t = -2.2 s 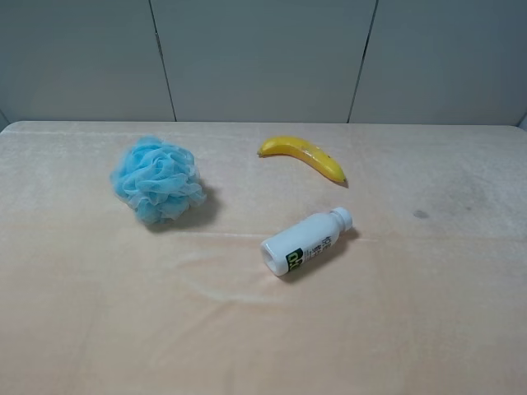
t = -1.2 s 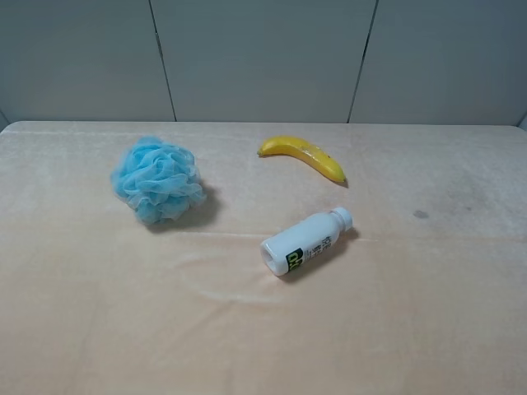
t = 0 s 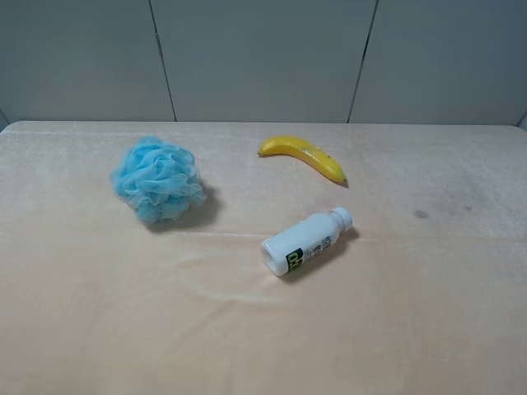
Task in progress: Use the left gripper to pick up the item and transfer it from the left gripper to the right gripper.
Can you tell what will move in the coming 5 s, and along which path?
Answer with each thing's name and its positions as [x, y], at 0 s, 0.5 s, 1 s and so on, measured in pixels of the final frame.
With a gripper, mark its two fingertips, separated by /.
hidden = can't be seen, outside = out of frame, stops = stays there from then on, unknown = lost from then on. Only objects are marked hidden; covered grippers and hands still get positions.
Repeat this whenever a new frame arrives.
blue bath sponge: [157, 179] [157, 179] [157, 179] [157, 180] [163, 183] [166, 180] [156, 141] [206, 113] [301, 135] [350, 150] [368, 143]
left gripper: outside outside [54, 111]/[120, 132] [108, 146]/[165, 165] [138, 163]/[182, 178] [157, 162]/[181, 168] [152, 117]/[169, 120] [199, 85]/[215, 84] [292, 106]/[308, 102] [343, 121]/[359, 116] [361, 115]/[378, 109]
right gripper: outside outside outside outside outside outside outside outside [505, 193]/[525, 148] [475, 191]/[500, 141] [425, 188]/[457, 129]

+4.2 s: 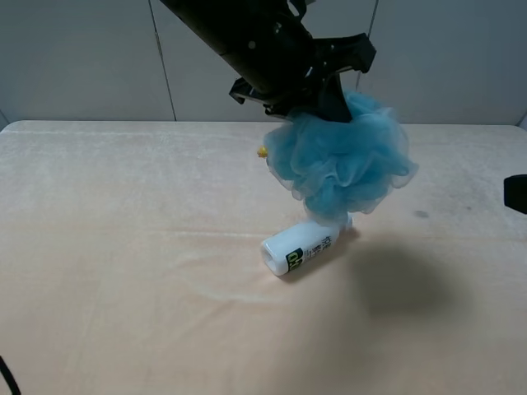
blue bath sponge: [340, 154] [357, 147] [374, 140] [388, 131] [387, 123] [384, 124] [381, 125] [380, 113] stops
left gripper: [332, 124]/[348, 120] [350, 118]/[367, 113] [369, 112]/[386, 106] [386, 106]/[404, 98] [378, 100]/[407, 89] [356, 111]/[413, 91] [332, 122]/[407, 89] [202, 72]/[281, 58] [59, 4]/[137, 24] outside outside
right gripper: [505, 193]/[525, 148] [455, 190]/[483, 136] [406, 187]/[439, 124] [369, 183]/[409, 118] [397, 164]/[404, 147] [396, 164]/[403, 148] [396, 163]/[403, 147] [394, 158]/[400, 142] stops

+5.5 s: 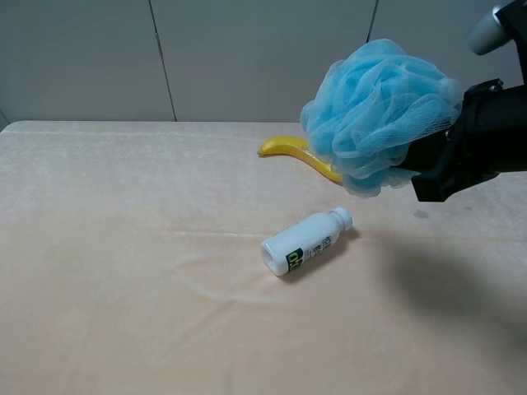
blue bath sponge: [380, 117] [380, 116] [385, 118] [413, 158] [428, 165] [432, 182] [433, 192] [440, 196] [449, 200] stops
right gripper: [391, 162]/[399, 146] [390, 162]/[397, 146] [392, 164]/[399, 150] [419, 186]/[424, 174] [433, 187]/[440, 179] [428, 203]/[460, 199] [426, 197]/[484, 194] outside outside outside outside

